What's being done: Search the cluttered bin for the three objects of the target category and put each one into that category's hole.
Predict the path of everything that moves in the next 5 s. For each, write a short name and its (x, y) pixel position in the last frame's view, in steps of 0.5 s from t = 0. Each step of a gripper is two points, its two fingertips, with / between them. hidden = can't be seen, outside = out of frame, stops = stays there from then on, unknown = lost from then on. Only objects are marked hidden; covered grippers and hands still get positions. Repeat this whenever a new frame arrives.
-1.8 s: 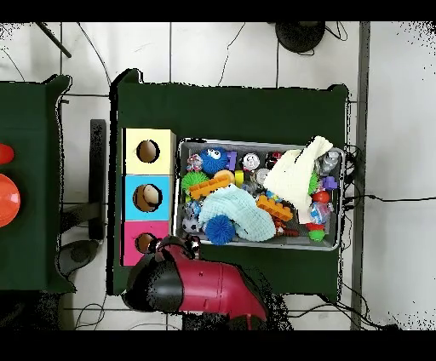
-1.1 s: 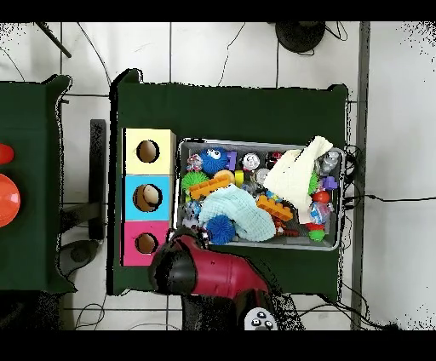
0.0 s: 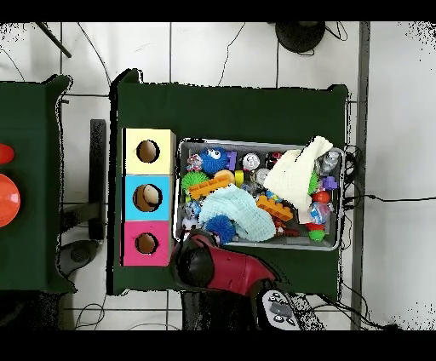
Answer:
robot gripper: (189, 223)/(213, 231) (189, 221)/(212, 230) (190, 217)/(212, 228) (190, 214)/(213, 224) (188, 213)/(212, 221) (185, 213)/(210, 219) stops

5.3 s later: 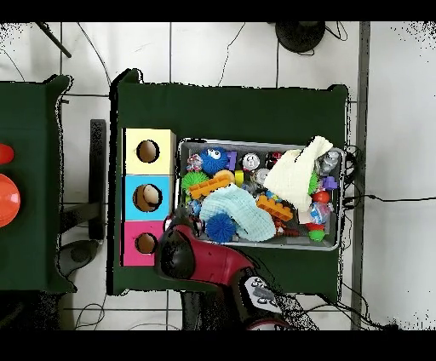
robot gripper: (182, 213)/(207, 218) (180, 209)/(206, 214) (183, 209)/(208, 213) (184, 210)/(209, 215) (185, 210)/(210, 214) (188, 208)/(212, 213) (187, 208)/(211, 213) (183, 210)/(208, 213) (182, 215)/(206, 219) (183, 223)/(207, 226) (189, 218)/(213, 222)

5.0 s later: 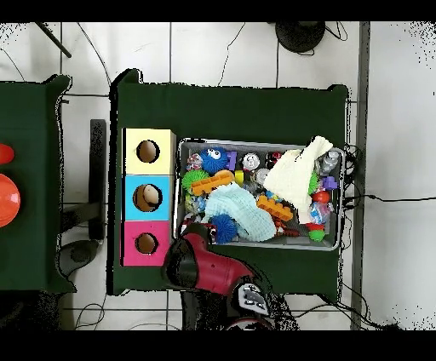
robot gripper: (189, 218)/(213, 222) (189, 214)/(213, 219) (186, 210)/(211, 214) (185, 210)/(209, 214) (185, 210)/(209, 214) (185, 210)/(209, 214) (185, 210)/(209, 213) (185, 210)/(209, 212) (185, 210)/(209, 212) (186, 208)/(210, 210) (187, 205)/(212, 207)

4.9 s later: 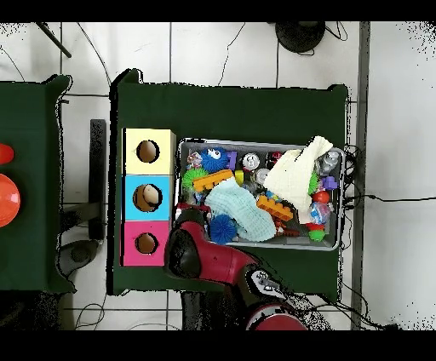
robot gripper: (187, 205)/(212, 207) (186, 203)/(211, 205) (185, 202)/(209, 204) (184, 200)/(208, 202) (185, 197)/(209, 199) (184, 195)/(209, 197) (183, 195)/(208, 197) (186, 193)/(210, 196) stops

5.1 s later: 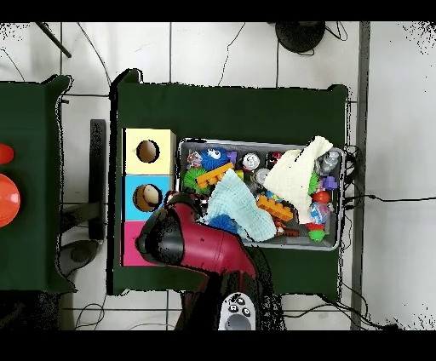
robot gripper: (185, 191)/(210, 193) (185, 191)/(210, 194) (187, 190)/(212, 193) (189, 191)/(213, 193) (193, 193)/(218, 196) (195, 193)/(219, 196) (191, 193)/(216, 197) (186, 194)/(211, 197) (186, 195)/(211, 199) (187, 198)/(211, 202) (187, 200)/(211, 204)

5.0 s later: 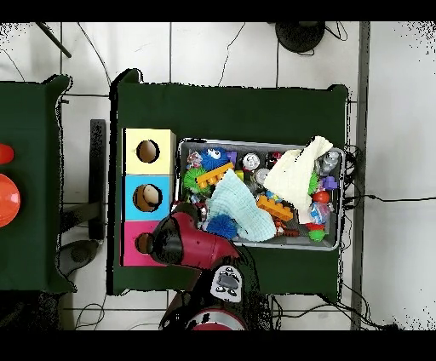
clear toy capsule ball: (199, 201) (200, 202) (200, 202) (199, 202) (198, 202) (196, 203) (195, 203) (193, 205) (185, 209) (175, 213) (170, 215)
robot gripper: (187, 200)/(211, 204) (187, 201)/(211, 205) (190, 201)/(209, 205) (190, 201)/(208, 205) (189, 202)/(207, 206) (187, 202)/(205, 206) (186, 203)/(204, 207) (184, 204)/(202, 208) (176, 208)/(194, 212) (166, 212)/(184, 216) (161, 213)/(179, 217)

